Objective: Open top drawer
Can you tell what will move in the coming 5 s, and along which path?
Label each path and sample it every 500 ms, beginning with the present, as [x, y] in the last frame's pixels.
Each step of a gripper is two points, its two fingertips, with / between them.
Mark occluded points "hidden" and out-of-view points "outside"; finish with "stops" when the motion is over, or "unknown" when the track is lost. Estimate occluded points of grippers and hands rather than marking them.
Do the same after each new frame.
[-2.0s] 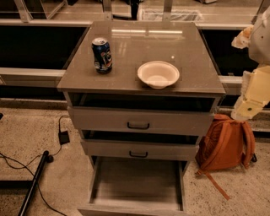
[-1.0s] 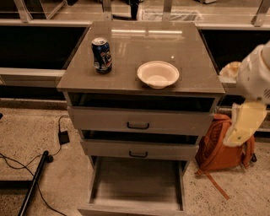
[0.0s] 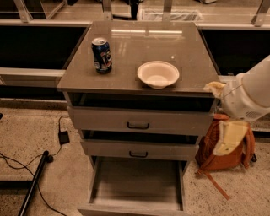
gripper with yellow fingers: [205, 88]/[215, 153] [192, 102]/[191, 158] [184, 105]/[177, 156] [181, 105]/[172, 152] [178, 105]/[170, 150] [177, 106]/[169, 146] [176, 107]/[168, 143] [176, 109]/[168, 144] [175, 113]/[170, 146] [176, 110]/[171, 150] [177, 104]/[171, 150]

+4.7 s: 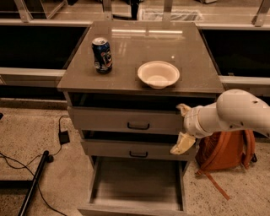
gray top drawer: [141, 115] [141, 115] [141, 115] [141, 115] [140, 118] [140, 121] [140, 123] stops
gripper with yellow fingers: [177, 107]/[171, 152] [176, 103]/[170, 150] [174, 104]/[169, 146] [172, 107]/[167, 142] [171, 115]/[167, 140] [170, 122]/[168, 139] [169, 130]/[168, 150] [169, 139]/[168, 162] [169, 136]/[169, 161] [170, 131]/[169, 156] [170, 127]/[169, 151]

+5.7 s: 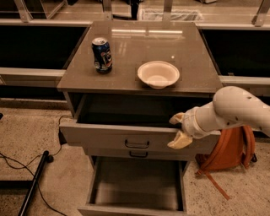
gray top drawer: [140, 124] [140, 124] [139, 126] [139, 130] [139, 134] stops
gripper with yellow fingers: [170, 121]/[168, 145] [169, 125]/[168, 150] [167, 131]/[167, 156] [166, 138]/[167, 162] [167, 148]/[168, 171] [170, 145]/[171, 173] [173, 136]/[174, 157] [172, 129]/[173, 139] [167, 130]/[167, 133] [161, 138]/[162, 141] [157, 146]/[158, 149]

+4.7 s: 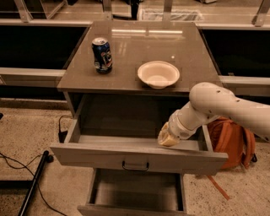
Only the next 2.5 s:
gray top drawer: [139, 135] [138, 138] [138, 141] stops
gripper with yellow fingers: [159, 140]/[160, 143] [156, 149]/[158, 152] [155, 155]/[157, 159] [156, 158]/[158, 162] [159, 157]/[162, 161] [169, 142]/[171, 146]

